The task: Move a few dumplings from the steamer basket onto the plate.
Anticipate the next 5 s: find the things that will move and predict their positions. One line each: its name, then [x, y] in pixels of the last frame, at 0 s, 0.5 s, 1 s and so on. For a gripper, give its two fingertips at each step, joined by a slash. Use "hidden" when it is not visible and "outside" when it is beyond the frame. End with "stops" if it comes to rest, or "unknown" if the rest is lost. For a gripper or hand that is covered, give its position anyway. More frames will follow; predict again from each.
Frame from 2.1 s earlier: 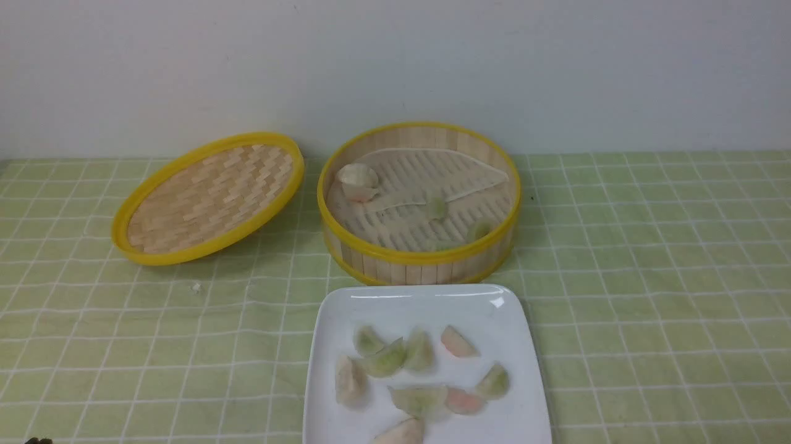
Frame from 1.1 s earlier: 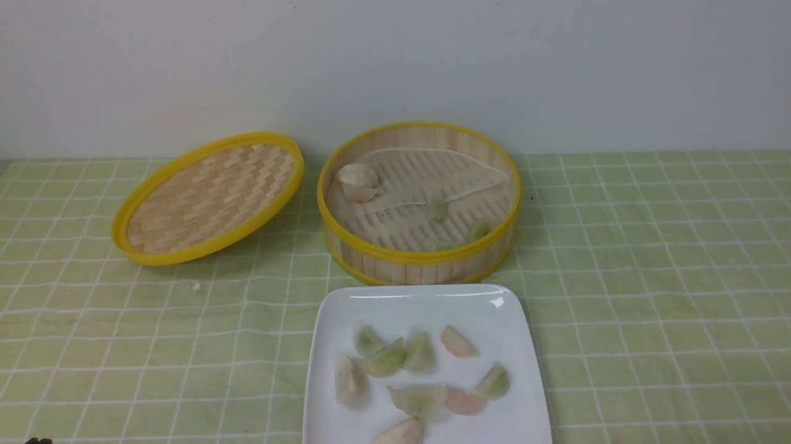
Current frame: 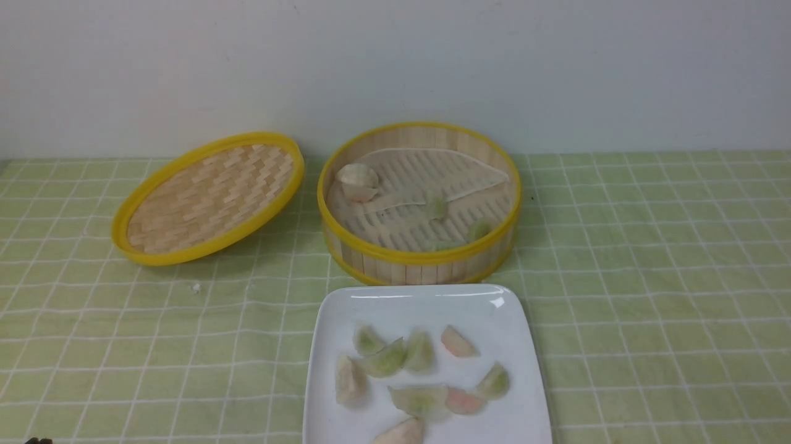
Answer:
green dumpling: [480, 232] [480, 232] [480, 232] [480, 232] [480, 232] [478, 232] [476, 232] [439, 243] [441, 243] stops
robot's left gripper: outside [31, 423]/[31, 423] outside outside [6, 343]/[6, 343] [66, 374]/[66, 374] [64, 387]/[64, 387] [63, 392]/[63, 392] [63, 392]/[63, 392] [63, 392]/[63, 392] [64, 384]/[64, 384]
robot's right gripper: outside outside [763, 208]/[763, 208] [575, 136]/[576, 136] [491, 150]/[495, 149] [446, 197]/[480, 183] [445, 230]/[486, 211] [402, 240]/[439, 228] [412, 207]/[450, 196] [422, 252]/[459, 241] [441, 221]/[449, 218]

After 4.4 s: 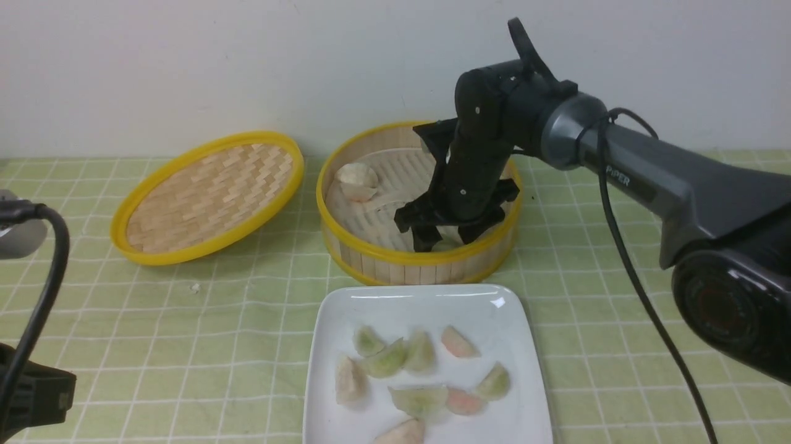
green dumpling: [444, 243] [444, 239] [445, 234] [447, 233] [450, 236] [454, 242] [463, 257] [473, 295] [481, 321] [487, 331] [492, 338]
robot's left gripper: [63, 392]/[63, 392] [64, 385]/[64, 385] [64, 379]/[64, 379] [65, 373]/[65, 373] [65, 373]/[65, 373] [65, 373]/[65, 373] [65, 369]/[66, 369] [68, 338]/[68, 338] [68, 335]/[68, 335] [68, 347]/[68, 347] [63, 385]/[63, 385]
robot's right gripper: [422, 250]/[461, 239] [433, 238]/[452, 231] [448, 164]/[448, 164] [437, 237]/[471, 215] [436, 245]/[458, 231] [444, 200]/[457, 192] [442, 182]/[458, 176] [475, 318]/[490, 313] [456, 302]/[500, 286] [408, 183]/[453, 168] [421, 213]/[447, 204]

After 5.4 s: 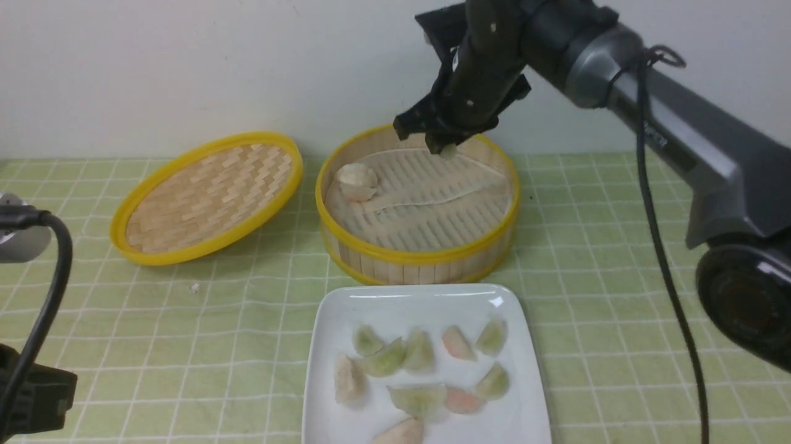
green dumpling: [445, 147] [459, 318] [466, 370] stops
robot's left gripper: [64, 391]/[64, 392] [64, 391]/[64, 391] [65, 387]/[65, 387] [65, 384]/[65, 384] [72, 345]/[72, 345] [87, 300]/[87, 300] outside outside outside outside outside
robot's right gripper: [433, 144]/[451, 139] [442, 313]/[461, 304] [436, 351]/[475, 331] [472, 230]/[481, 226] outside outside outside stops

